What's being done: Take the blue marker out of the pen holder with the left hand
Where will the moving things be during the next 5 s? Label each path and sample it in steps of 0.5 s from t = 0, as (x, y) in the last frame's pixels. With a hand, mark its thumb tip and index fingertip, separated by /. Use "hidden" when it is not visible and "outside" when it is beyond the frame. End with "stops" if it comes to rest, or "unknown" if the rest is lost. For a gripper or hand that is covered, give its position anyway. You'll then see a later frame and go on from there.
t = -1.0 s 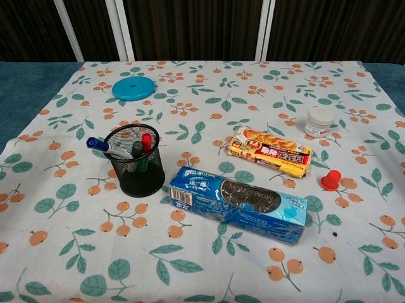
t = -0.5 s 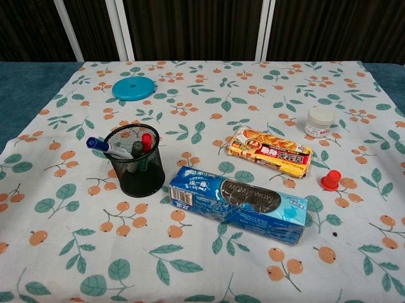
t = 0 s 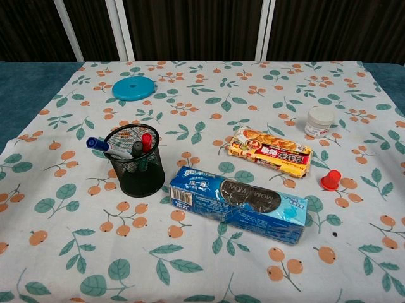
blue-capped white marker: (120, 153) (120, 153) (120, 153) (120, 153) (120, 153) (120, 153) (121, 153) (120, 145) (80, 80) (48, 57) (61, 86)
left robot hand: outside outside (26, 143)/(52, 98) (82, 145)/(97, 122) (96, 154)/(110, 134) (100, 156)/(109, 141) (102, 153)/(109, 140) (104, 141)/(112, 130) (64, 78)/(70, 64) (29, 55)/(34, 40) (47, 83)/(53, 72)

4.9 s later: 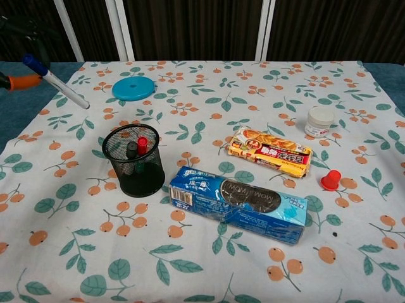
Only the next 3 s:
blue-capped white marker: (56, 81) (84, 104) (91, 116) (96, 134) (97, 158) (97, 169) (97, 169)
left robot hand: (41, 78)/(47, 67) (71, 100)/(77, 91) (78, 112)/(84, 103) (78, 123)/(93, 106) (56, 117)/(78, 83) (14, 105)/(37, 58) outside

